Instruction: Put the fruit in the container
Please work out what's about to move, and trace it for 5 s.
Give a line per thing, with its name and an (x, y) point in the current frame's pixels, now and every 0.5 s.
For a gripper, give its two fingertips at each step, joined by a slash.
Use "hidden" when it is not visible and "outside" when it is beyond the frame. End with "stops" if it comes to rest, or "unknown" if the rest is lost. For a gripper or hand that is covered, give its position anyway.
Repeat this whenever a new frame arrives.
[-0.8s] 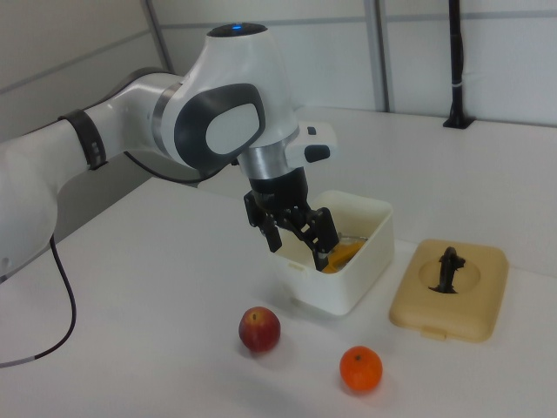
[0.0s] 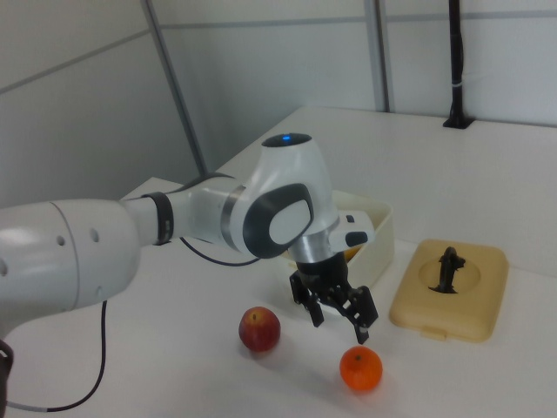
orange: (360, 368) (361, 370) (353, 341) (338, 290) (325, 249) (326, 269) (327, 282) stops
red apple: (259, 329) (259, 329) (259, 329) (259, 329) (259, 329) (259, 329) (259, 329) (259, 329) (262, 324) (280, 304) (308, 276)
gripper: (363, 339)/(322, 324) (382, 378)/(342, 367) (378, 385)/(348, 376) (367, 308)/(338, 294) (323, 262)/(300, 246) (324, 264)/(300, 245) (304, 273)/(276, 257) (269, 312)/(240, 299) (272, 340)/(242, 330) (273, 295)/(246, 284) (299, 243)/(275, 226)

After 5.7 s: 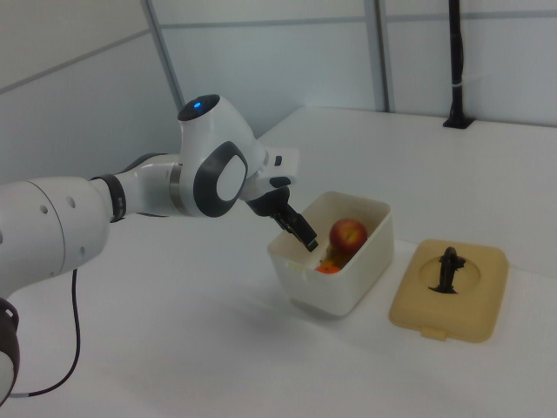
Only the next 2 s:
red apple: (348, 237) (345, 233) (341, 229) stops
gripper: (313, 247)/(288, 227) (303, 270)/(273, 254) (315, 291)/(276, 278) (312, 293)/(271, 281) (313, 293)/(272, 282)

